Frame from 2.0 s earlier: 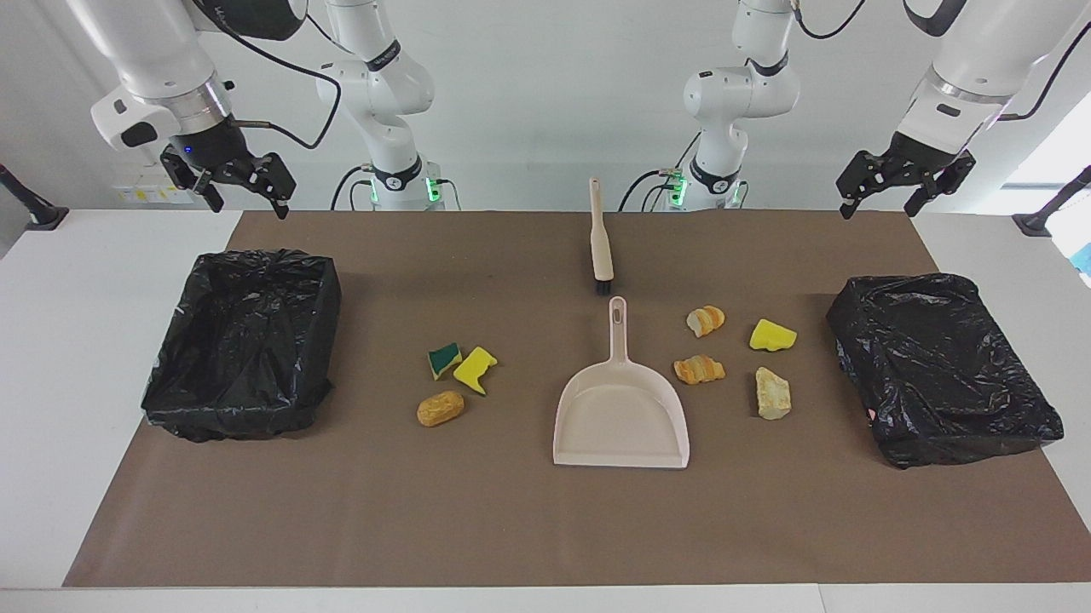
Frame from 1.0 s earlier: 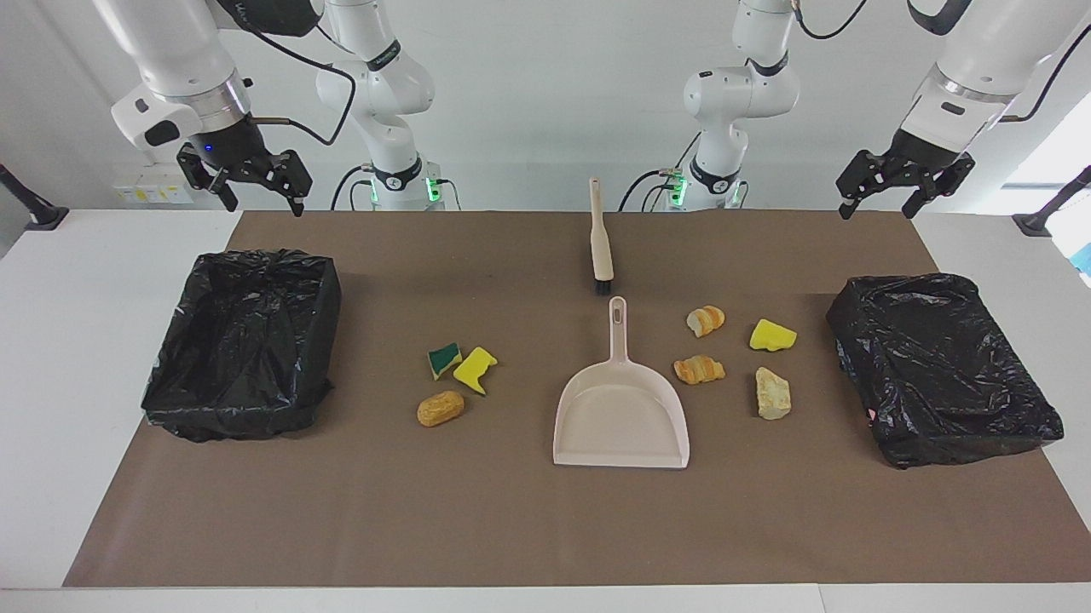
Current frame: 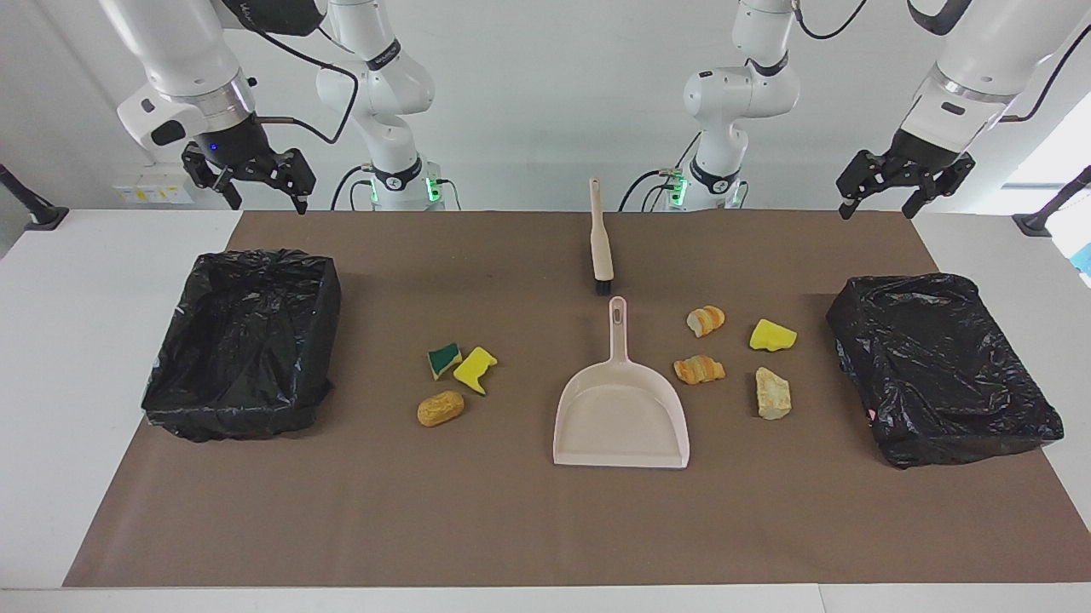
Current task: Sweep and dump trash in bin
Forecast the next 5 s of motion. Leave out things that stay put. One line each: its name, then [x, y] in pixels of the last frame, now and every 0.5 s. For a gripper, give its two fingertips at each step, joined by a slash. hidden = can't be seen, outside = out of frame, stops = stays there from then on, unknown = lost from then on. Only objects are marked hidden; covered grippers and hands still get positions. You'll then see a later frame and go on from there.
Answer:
beige hand brush: [600, 242] [600, 242] [600, 242] [600, 242] [600, 242] [600, 242] [600, 242] [600, 242] [596, 243] [607, 241] [641, 236]
robot's left gripper: [848, 215]/[906, 213] [830, 216]/[889, 216] [725, 213]/[780, 220] [645, 170]/[692, 180] [599, 186]/[642, 194] [577, 195]/[616, 198] [570, 196]/[608, 198] [573, 199]/[611, 201] [586, 203]/[598, 204] [595, 199]/[607, 199] [669, 175]/[682, 175]
robot's right gripper: [240, 205]/[301, 209] [242, 203]/[302, 208] [242, 203]/[302, 208] [242, 203]/[302, 208] [243, 206]/[304, 210] [258, 218]/[317, 221] [265, 224]/[324, 226] [269, 228]/[328, 230] [272, 227]/[331, 229] [276, 229]/[335, 230] [356, 256]/[411, 259]

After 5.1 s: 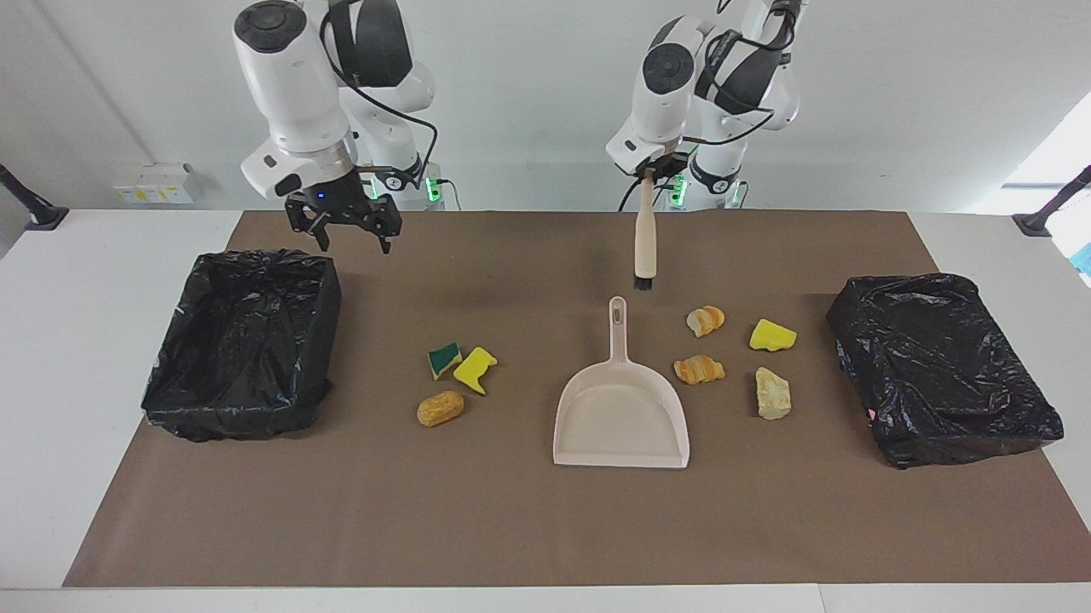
beige hand brush: [644, 235] [764, 280] [812, 296] [819, 297] [822, 298] [820, 299] [813, 301] [793, 303] [768, 303] [773, 307] [806, 328]
beige dustpan: [620, 404] [620, 404] [620, 404] [620, 404] [620, 404] [620, 404] [613, 408] [583, 405] [552, 391] [548, 382] [529, 344]
yellow sponge wedge: [772, 335] [772, 335] [772, 335] [772, 335] [772, 335] [772, 335] [772, 335] [763, 336] [744, 338] [738, 340] [725, 347]
robot's left gripper: [680, 175]/[693, 176] [757, 222]/[771, 222] [794, 238]/[808, 237] [798, 239]/[812, 238] [798, 240]/[811, 238] [798, 240]/[811, 238] [790, 244]/[803, 242] [770, 257]/[782, 254] [718, 255]/[730, 252] [716, 258]/[728, 255] [778, 283]/[791, 280]
robot's right gripper: [368, 260]/[422, 263] [480, 297]/[531, 300] [559, 311]/[607, 317] [589, 335]/[634, 337] [598, 338]/[631, 339] [606, 340]/[625, 341] [603, 339]/[620, 339] [551, 340]/[567, 337] [485, 324]/[499, 315] [454, 336]/[458, 322] [474, 337]/[474, 323]

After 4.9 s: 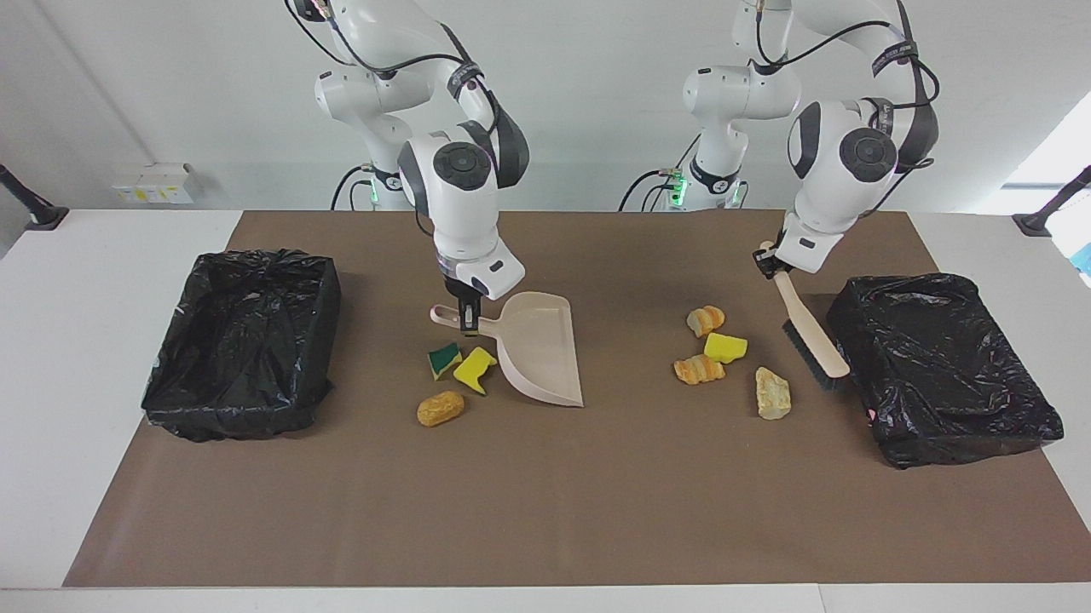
beige hand brush: [806, 325] [805, 342] [748, 342] [703, 329] [631, 307] [671, 299] [719, 294] [709, 291] [654, 307] [635, 307] [657, 295]
beige dustpan: [528, 344] [534, 346] [549, 346] [553, 346] [570, 347] stops
small croissant piece: [704, 318] [704, 318] [704, 318] [702, 318] [701, 318] [701, 318] [701, 318] [685, 322] [642, 333] hidden [641, 330]
striped croissant piece: [699, 370] [699, 370] [694, 370] [654, 365] [557, 342] stops
yellow sponge wedge: [725, 347] [725, 347] [716, 346] [669, 336] [588, 315] [598, 317] stops
pale bread chunk: [772, 393] [772, 393] [735, 382] [688, 369] [608, 350] stops
robot's left gripper: [773, 278]/[786, 275] [766, 296]/[779, 295] [710, 283]/[723, 282] [648, 266]/[661, 267] [622, 260]/[634, 262] [654, 248]/[667, 246] [686, 248]/[697, 241] [663, 252]/[673, 247] [616, 262]/[627, 258] [599, 258]/[610, 255] [629, 248]/[641, 244]
robot's right gripper: [471, 335]/[472, 321] [482, 343]/[482, 329] [488, 343]/[488, 329] [489, 343]/[489, 329] [513, 346]/[512, 332] stops

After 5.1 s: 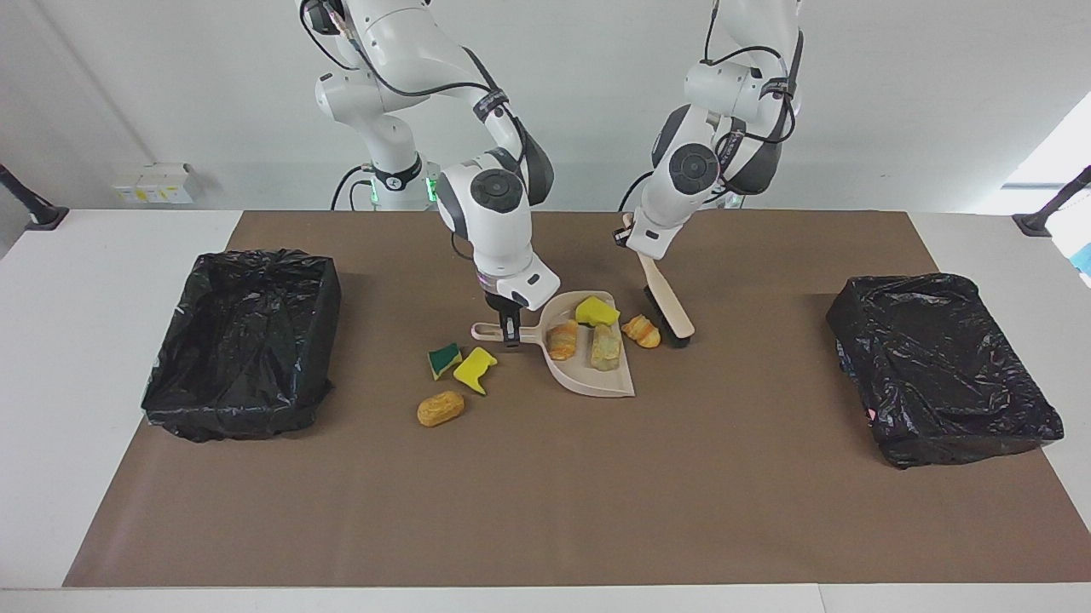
beige hand brush: [661, 293] [641, 296] [619, 301] [618, 303] [644, 302] [650, 287] [610, 276] [598, 273] stops
beige dustpan: [576, 342] [576, 342] [576, 342] [575, 341] [555, 339] [485, 341] [364, 344] [254, 325] [177, 301] [163, 288] [171, 279]
small croissant piece: [641, 330] [629, 332] [607, 342] [599, 346] [585, 346] [523, 350] [404, 354] [296, 336] [239, 322] [282, 330] [283, 330]
striped croissant piece: [563, 341] [563, 341] [559, 339] [557, 338] [539, 335] [473, 335] [355, 335] [247, 316] [190, 297] [238, 315] [249, 320]
yellow sponge wedge: [597, 312] [594, 312] [582, 315] [578, 316] [563, 313] [504, 313] [391, 313] [287, 297] [232, 281] [267, 297] [266, 298]
pale bread chunk: [605, 347] [605, 347] [589, 355] [582, 358] [561, 356] [492, 360] [366, 364] [253, 346] [195, 330] [242, 348] [244, 351]
robot's left gripper: [630, 246]/[642, 242] [613, 248]/[625, 245] [594, 256]/[606, 254] [604, 254]/[616, 255] [626, 251]/[639, 251] [641, 226]/[654, 226] [592, 229]/[604, 229] [582, 228]/[594, 228] [582, 231]/[594, 230] [577, 233]/[602, 233] [606, 261]/[648, 257]
robot's right gripper: [512, 345]/[511, 332] [512, 345]/[511, 332] [512, 345]/[511, 332] [511, 345]/[510, 332] [492, 338]/[492, 324] [416, 337]/[418, 322] [279, 334]/[285, 318] [151, 309]/[161, 294] [75, 275]/[83, 259] [71, 260]/[79, 243] [60, 234]/[68, 218]

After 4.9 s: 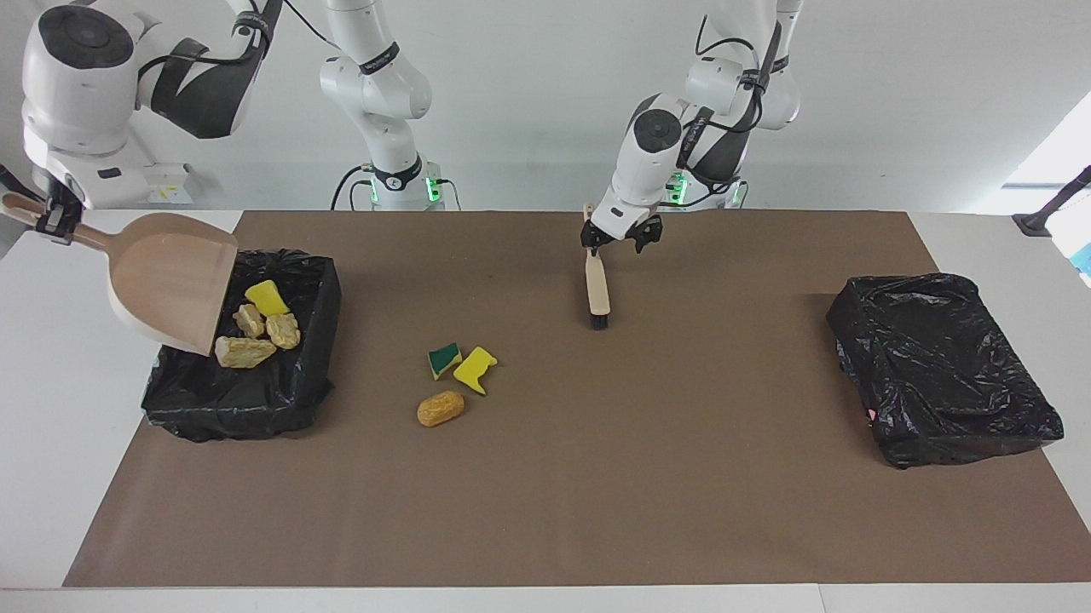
beige dustpan: [160, 276] [223, 293] [317, 329] [404, 368] [496, 395] [570, 419] [598, 430] stops
robot's left gripper: [594, 254]/[635, 251] [686, 270]/[730, 267] [766, 233]/[817, 235] [801, 190]/[858, 194] [804, 191]/[861, 195] [804, 190]/[860, 195] [803, 190]/[859, 194] [804, 190]/[860, 195] [810, 229]/[869, 233] [709, 311]/[766, 315] [610, 356]/[662, 362]
robot's right gripper: [61, 241]/[69, 224] [127, 240]/[142, 226] [240, 260]/[258, 250] [369, 285]/[389, 280] [489, 317]/[507, 316] [566, 344]/[583, 345] [587, 359]/[613, 360] [583, 321]/[633, 322] [574, 259]/[621, 260] [571, 244]/[613, 244] [576, 241]/[610, 241]

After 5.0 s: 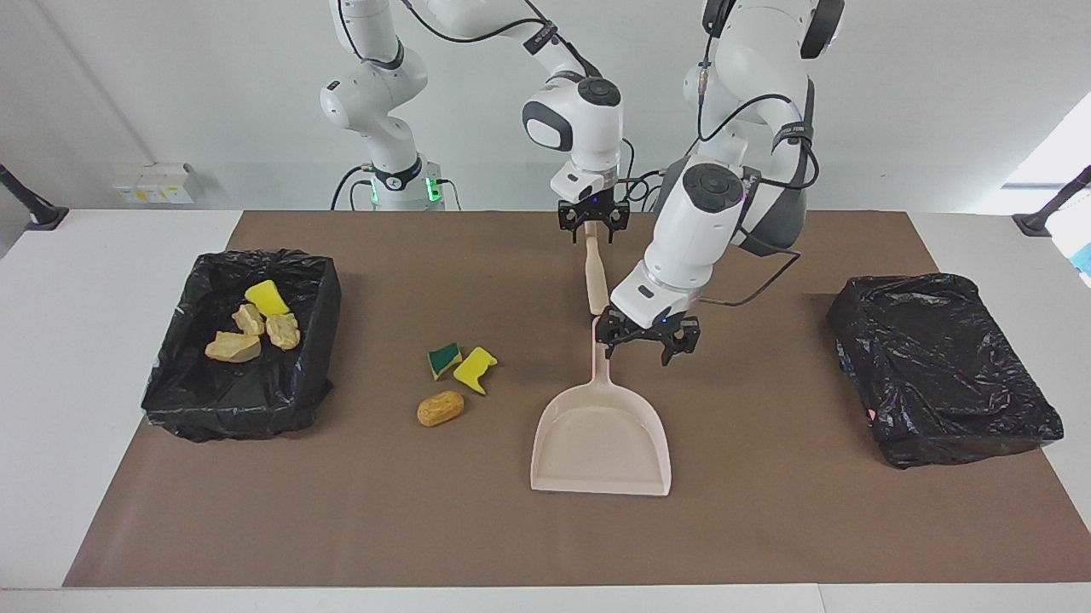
beige hand brush: [595, 274] [595, 274] [562, 270] [510, 281] [430, 315] [390, 361] [406, 371] [433, 366] [456, 361] [498, 353] [566, 325]
beige dustpan: [600, 431] [600, 431] [600, 431] [599, 431] [597, 432] [597, 427] [625, 383] [634, 342] [613, 339] [606, 337] [602, 337]
green sponge piece: [445, 359] [445, 359] [445, 359] [445, 359] [445, 359] [445, 359] [445, 359] [455, 357] [479, 352] [519, 345] [585, 314]
notched yellow sponge piece: [474, 368] [474, 368] [474, 368] [474, 368] [474, 368] [474, 368] [474, 368] [480, 364] [502, 361] [541, 353] [607, 330]
brown bread roll: [440, 409] [440, 409] [440, 409] [440, 409] [440, 409] [440, 409] [448, 406] [468, 400] [488, 395] [532, 387] [611, 362]
robot's left gripper: [611, 355]/[663, 361] [583, 344]/[630, 351] [575, 342]/[622, 348] [578, 344]/[619, 350] [585, 347]/[611, 350] [610, 346]/[626, 351] [669, 299]/[685, 307] [707, 285]/[717, 298] [685, 292]/[693, 305] [674, 293]/[682, 306] [670, 293]/[678, 306]
robot's right gripper: [575, 241]/[610, 241] [582, 243]/[600, 243] [572, 236]/[583, 236] [504, 230]/[516, 231] [419, 264]/[432, 263] [374, 315]/[388, 313] [391, 329]/[404, 327] [422, 321]/[434, 320] [451, 315]/[463, 314] [491, 311]/[503, 310] [551, 284]/[563, 281]

